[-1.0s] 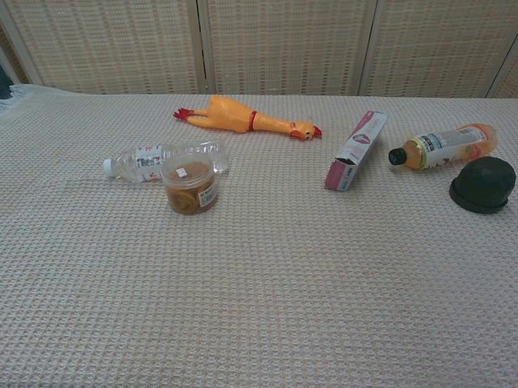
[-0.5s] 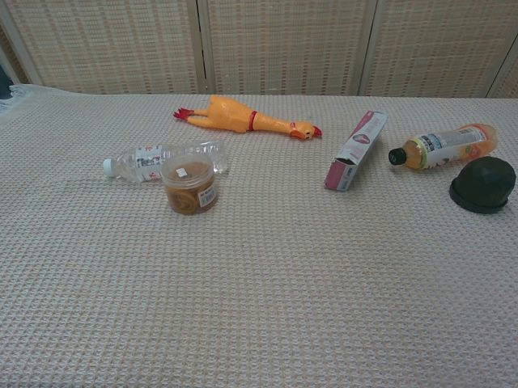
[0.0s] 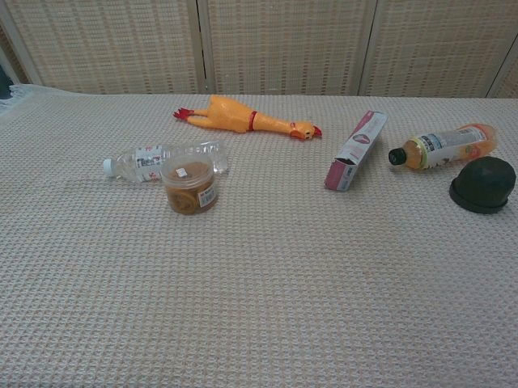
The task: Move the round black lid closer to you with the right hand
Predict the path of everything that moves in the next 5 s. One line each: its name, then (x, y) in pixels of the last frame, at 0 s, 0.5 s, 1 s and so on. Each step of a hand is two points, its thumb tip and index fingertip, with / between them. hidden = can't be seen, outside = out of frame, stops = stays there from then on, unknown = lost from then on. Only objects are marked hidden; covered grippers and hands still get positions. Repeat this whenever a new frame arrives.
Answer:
black dome-shaped lid: (483, 183) (483, 183) (483, 183) (483, 183) (483, 184) (483, 185) (469, 170) (467, 145) (503, 179) (448, 120) (507, 163)
round black tray: (478, 195) (478, 195) (478, 195) (478, 195) (477, 196) (478, 197) (461, 180) (452, 156) (498, 192) (427, 132) (499, 176)
right robot hand: outside (516, 174)/(512, 116) (498, 199)/(468, 146) (496, 195)/(455, 160) (494, 197)/(452, 169) (493, 199)/(455, 175) (466, 190)/(440, 158) (459, 170)/(435, 129) (507, 206)/(479, 167) (435, 145)/(415, 100) (508, 188)/(480, 150)

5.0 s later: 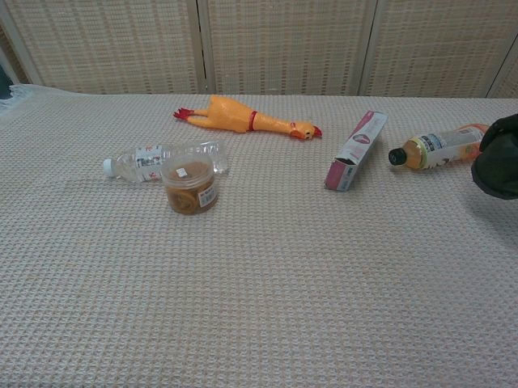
black dome-shaped lid: (507, 163) (479, 176) (467, 200) (473, 209) (489, 219) (493, 221) (493, 221) (493, 221) (492, 211) (495, 191) hidden
round black tray: (499, 176) (471, 190) (457, 213) (465, 223) (482, 234) (488, 235) (488, 233) (488, 233) (486, 226) stops
right robot hand: (508, 188)/(480, 150) (484, 201)/(449, 162) (461, 225)/(433, 188) (473, 235)/(440, 199) (499, 245)/(453, 212) (513, 240)/(454, 206) (516, 214)/(452, 175) (516, 202)/(463, 184) (516, 204)/(478, 185) (516, 184)/(481, 164) outside

